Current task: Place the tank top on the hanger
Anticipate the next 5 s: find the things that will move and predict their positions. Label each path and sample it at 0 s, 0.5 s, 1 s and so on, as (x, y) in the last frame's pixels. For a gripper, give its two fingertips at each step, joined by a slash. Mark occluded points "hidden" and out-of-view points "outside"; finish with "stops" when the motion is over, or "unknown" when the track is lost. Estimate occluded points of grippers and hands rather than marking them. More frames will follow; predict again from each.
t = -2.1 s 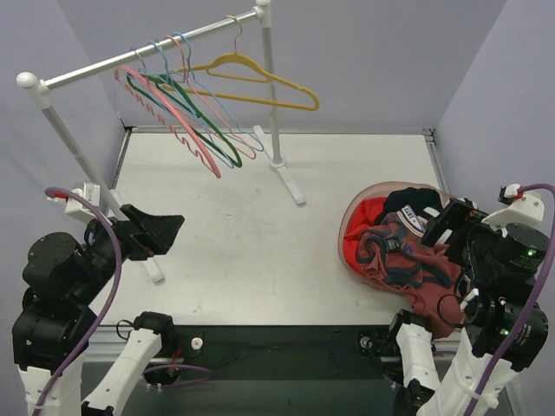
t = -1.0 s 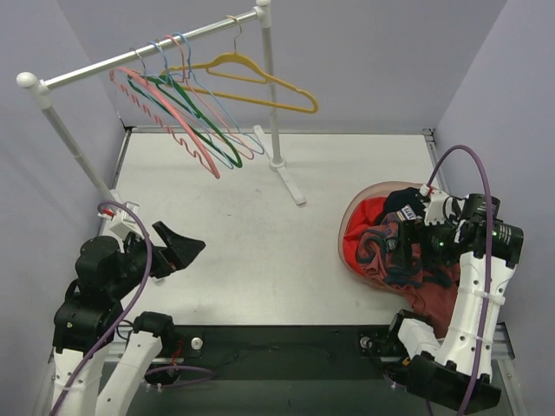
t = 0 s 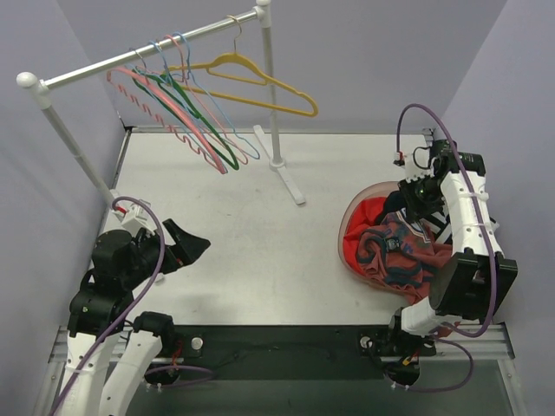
red tank top with dark trim: (411, 264) (423, 245) (425, 202) (341, 218) (258, 211) (276, 236) (276, 236) (276, 236) (276, 236) (293, 255) (291, 262)
yellow hanger: (239, 79) (239, 79) (239, 80) (239, 80) (239, 81) (240, 81) (241, 83) (240, 87) (240, 88) stops
robot's left gripper: (186, 250)/(209, 242) (179, 238)/(202, 232) (178, 232)/(200, 229) (183, 232)/(205, 230) (178, 236)/(202, 233) (188, 250)/(208, 244) (228, 284)/(254, 286) (240, 264)/(265, 270) (254, 270)/(254, 270) (307, 287)/(313, 289) (242, 270)/(261, 266)
robot's right gripper: (409, 221)/(412, 220) (437, 195)/(437, 195) (460, 143)/(460, 143) (346, 157)/(346, 157) (275, 156)/(275, 156) (285, 189)/(303, 178) (303, 272)/(309, 249) (308, 272)/(315, 246) (310, 261)/(320, 239) (330, 242)/(345, 225) (321, 284)/(330, 262)

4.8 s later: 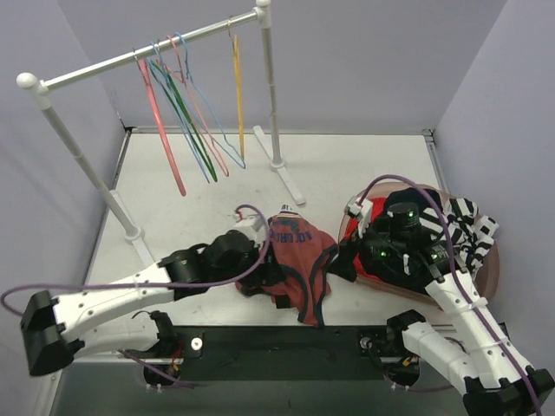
red tank top with dark trim: (293, 261) (287, 263) (287, 263) (287, 263) (290, 258) (286, 247) (284, 258) stops
robot's left gripper: (267, 275)/(287, 276) (214, 282)/(234, 274) (226, 288)/(245, 284) (235, 289)/(248, 286) (243, 269)/(243, 269) (233, 252)/(233, 252) (231, 279)/(246, 272) (219, 263)/(236, 261) (197, 270)/(218, 264) (192, 272)/(213, 265) (188, 270)/(209, 262)
robot's right gripper: (327, 269)/(338, 250) (304, 299)/(310, 276) (305, 289)/(310, 281) (308, 279)/(308, 279) (315, 227)/(315, 227) (322, 184)/(322, 184) (321, 229)/(335, 211) (309, 170)/(330, 155) (230, 148)/(258, 135) (244, 129)/(256, 126) (247, 125)/(248, 125)

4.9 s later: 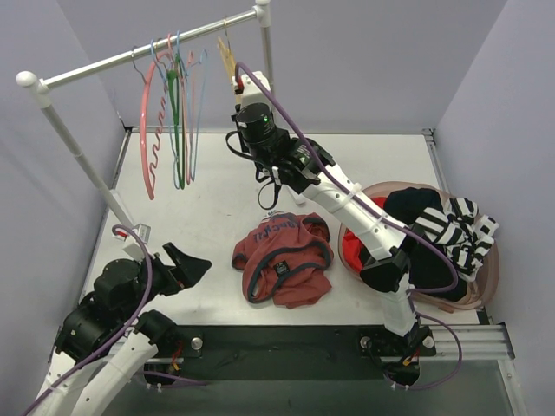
yellow hanger: (238, 88) (223, 87) (231, 81) (246, 97) (292, 156) (315, 235) (293, 268) (290, 279) (304, 293) (311, 287) (322, 281)
robot's left gripper: (188, 270)/(210, 262) (186, 269)/(207, 261) (185, 267)/(207, 260) (190, 266)/(211, 260) (201, 252)/(223, 259) (230, 238)/(246, 260) (247, 252)/(251, 283) (261, 273)/(261, 277) (280, 294)/(280, 295) (288, 285)/(288, 286) (295, 285)/(295, 286)
robot's right gripper: (247, 127)/(248, 127) (235, 118)/(236, 118) (244, 115)/(245, 115) (264, 130)/(265, 129) (353, 171)/(354, 170) (360, 251)/(361, 251) (351, 278)/(351, 278) (350, 279)/(350, 279) (340, 284)/(342, 266) (330, 283)/(331, 266) (326, 282)/(326, 270)

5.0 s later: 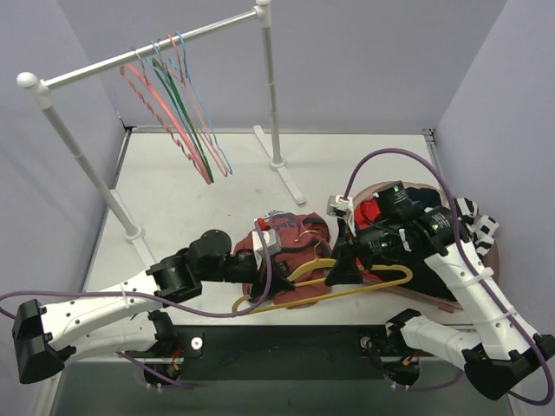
yellow hanger: (321, 282) (344, 271) (356, 267) (356, 268) (355, 267) (352, 270) (344, 269) (331, 261) (310, 241) (302, 243) (309, 236)
robot's left gripper: (295, 285)/(295, 286) (264, 255)/(277, 270) (237, 274)/(254, 275) (243, 284)/(257, 284) (248, 282)/(263, 283) (255, 279)/(255, 279) (250, 272)/(250, 272) (253, 263)/(253, 263) (248, 252)/(248, 252) (258, 236)/(258, 236) (242, 234)/(254, 234)
robot's right gripper: (325, 282)/(326, 270) (339, 261)/(339, 260) (352, 260)/(352, 259) (351, 260)/(351, 259) (350, 260)/(350, 259) (348, 260)/(349, 259) (341, 271)/(341, 270) (321, 260)/(321, 259) (302, 236)/(302, 235) (295, 242)/(295, 241) (305, 227)/(305, 226)

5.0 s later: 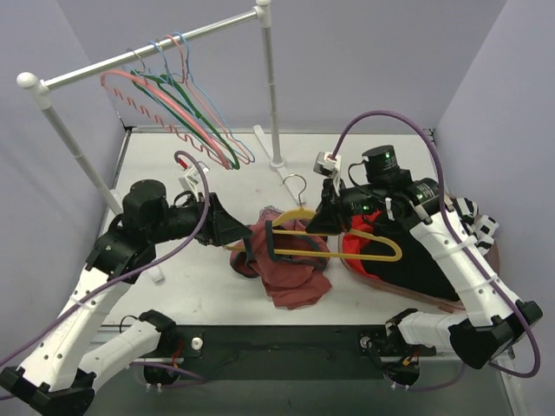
red tank top with dark trim: (284, 261) (282, 267) (281, 269) (282, 270) (281, 271) (280, 272) (280, 272) (280, 271) (283, 266) (285, 261) (286, 258)
yellow hanger: (310, 236) (310, 251) (310, 258) (305, 258) (282, 249) (260, 240) (247, 234) (248, 235) (252, 233) (259, 228) (264, 227)
robot's left gripper: (239, 229)/(252, 232) (243, 236)/(248, 261) (272, 254)/(273, 277) (272, 273)/(273, 274) (242, 271)/(243, 272) (244, 262)/(245, 262) (242, 260)/(242, 260) (240, 260)/(241, 260) (245, 267)/(246, 267) (241, 256)/(242, 257) (237, 250)/(238, 251)
robot's right gripper: (306, 230)/(306, 229) (310, 247)/(310, 247) (308, 253)/(308, 252) (305, 252)/(305, 251) (323, 233)/(331, 225) (314, 269)/(321, 253) (309, 263)/(317, 248) (314, 245)/(316, 241) (334, 199)/(334, 199) (342, 185)/(342, 185) (346, 176)/(346, 176)

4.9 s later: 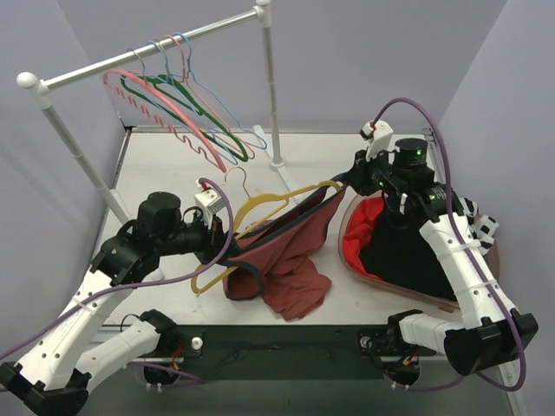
red tank top with dark trim: (285, 258) (292, 257) (284, 256) (283, 261) (285, 266) (287, 271) (289, 277) (303, 254) (318, 226) (296, 171) (277, 131)
yellow hanger: (262, 226) (277, 235) (274, 229) (277, 236) (281, 244) (283, 251) (284, 259) (305, 217) (327, 169) (299, 114) (270, 76)
robot's left gripper: (237, 251)/(238, 252) (251, 254)/(252, 256) (244, 243)/(245, 245) (247, 260)/(248, 261) (249, 266)/(250, 268) (249, 272)/(249, 274) (248, 274)/(249, 276) (224, 230)/(241, 257) (209, 247)/(232, 267) (201, 259)/(224, 273) (201, 259)/(224, 272)
robot's right gripper: (346, 177)/(346, 177) (341, 177)/(341, 177) (354, 209)/(372, 185) (346, 237)/(354, 205) (348, 254)/(351, 221) (350, 254)/(353, 222) (344, 262)/(344, 261) (366, 257)/(366, 256) (376, 208)/(377, 207) (330, 133)/(330, 132) (299, 108)/(299, 108)

